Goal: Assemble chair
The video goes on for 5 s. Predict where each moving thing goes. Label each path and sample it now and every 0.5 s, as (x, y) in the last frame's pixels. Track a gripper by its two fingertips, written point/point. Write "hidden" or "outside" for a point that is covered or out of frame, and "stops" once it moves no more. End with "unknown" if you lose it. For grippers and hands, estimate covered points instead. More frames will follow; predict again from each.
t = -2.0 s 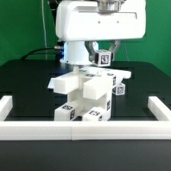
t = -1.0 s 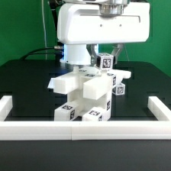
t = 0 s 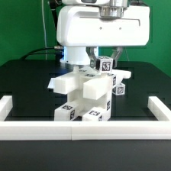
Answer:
white cube nut with marker tags: (104, 64) (104, 64) (104, 63) (105, 64) (106, 64) (106, 64) (105, 66) (103, 67) (102, 67) stops
white chair assembly: (90, 92) (90, 92) (90, 92) (90, 92) (90, 92) (91, 92) (89, 92) (87, 93) stops
gripper: (98, 68)/(109, 67) (98, 68)/(109, 67) (98, 67)/(109, 66) (98, 67)/(109, 66) (99, 67)/(111, 67) (99, 67)/(110, 67) (99, 69)/(110, 68) (96, 70)/(107, 70) (94, 70)/(105, 70) stops

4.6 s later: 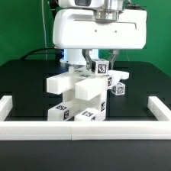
gripper: (94, 70)/(105, 70) (93, 70)/(106, 70) (94, 70)/(106, 71) (95, 70)/(107, 71) (88, 69)/(117, 71) (87, 69)/(116, 70) (87, 70)/(112, 69) (87, 71)/(109, 69) (92, 71)/(103, 70) stops

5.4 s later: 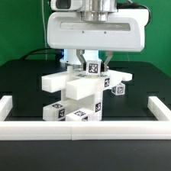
white cube nut with marker tags: (93, 68) (93, 68) (93, 68) (94, 68) (94, 68) (94, 68) (93, 68) (93, 68) (92, 68) (91, 68) (90, 68)
gripper: (88, 71)/(101, 71) (89, 70)/(100, 72) (86, 70)/(106, 73) (83, 70)/(112, 72) (82, 71)/(112, 71) (80, 72)/(108, 71) (78, 73)/(101, 70) (83, 72)/(96, 71) (83, 72)/(96, 71) (84, 71)/(97, 72) (85, 71)/(98, 72)

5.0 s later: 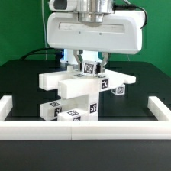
gripper: (85, 71)/(98, 72) (87, 71)/(99, 73) (80, 69)/(109, 72) (79, 70)/(109, 70) (78, 71)/(105, 69) (79, 71)/(99, 69) (84, 71)/(95, 70) (83, 70)/(96, 70) (83, 70)/(96, 71) (80, 69)/(102, 72) (76, 69)/(106, 72)

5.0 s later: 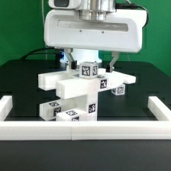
gripper: (76, 69)/(106, 72) (76, 70)/(105, 70) (77, 71)/(100, 69) (77, 71)/(95, 69) (82, 71)/(92, 70) (81, 70)/(93, 70) (81, 70)/(94, 71) (82, 70)/(95, 71) (84, 70)/(96, 72) (75, 69)/(104, 72) (74, 70)/(104, 71)

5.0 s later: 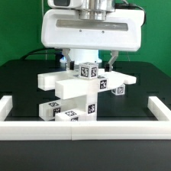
gripper: (74, 70)/(104, 71) (75, 71)/(102, 70) (75, 71)/(98, 70) (81, 71)/(92, 70) (81, 71)/(93, 70) (80, 70)/(94, 71) (81, 70)/(95, 71) (83, 70)/(95, 72) (81, 70)/(100, 72) (76, 70)/(106, 72) (75, 71)/(105, 71)

